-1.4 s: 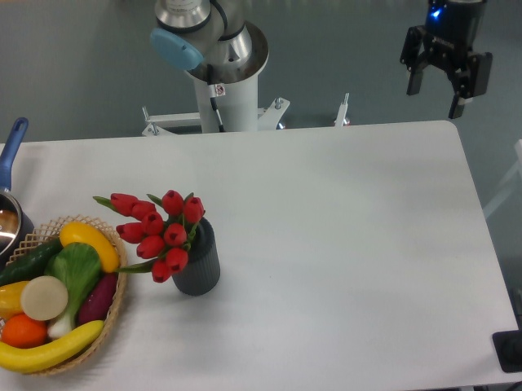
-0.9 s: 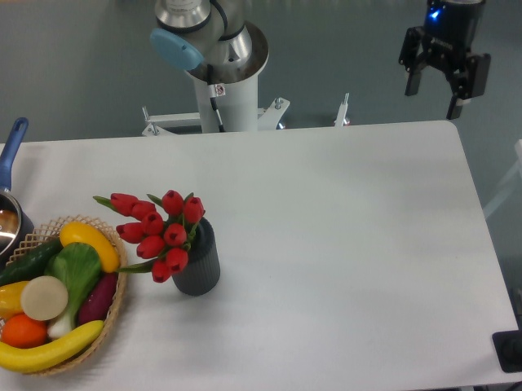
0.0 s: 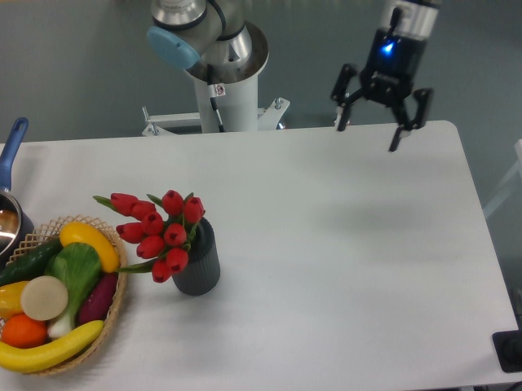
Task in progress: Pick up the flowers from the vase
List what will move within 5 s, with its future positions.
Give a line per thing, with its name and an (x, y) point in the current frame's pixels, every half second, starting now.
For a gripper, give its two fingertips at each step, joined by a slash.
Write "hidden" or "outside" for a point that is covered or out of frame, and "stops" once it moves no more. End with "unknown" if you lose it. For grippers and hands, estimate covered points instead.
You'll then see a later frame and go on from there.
red tulip bouquet: (158, 235) (158, 235) (158, 235) (158, 235) (158, 235) (158, 235) (163, 240) (164, 236) (163, 230) (164, 214) (193, 191)
gripper: (395, 146)/(346, 129) (320, 179)/(276, 154) (275, 209)/(234, 182) (243, 236)/(207, 203) (218, 252)/(186, 215) (206, 253)/(174, 216) (194, 250)/(175, 227) (188, 246)/(178, 234) (185, 240)/(175, 228) (181, 226)/(168, 213) (207, 200)/(191, 187)

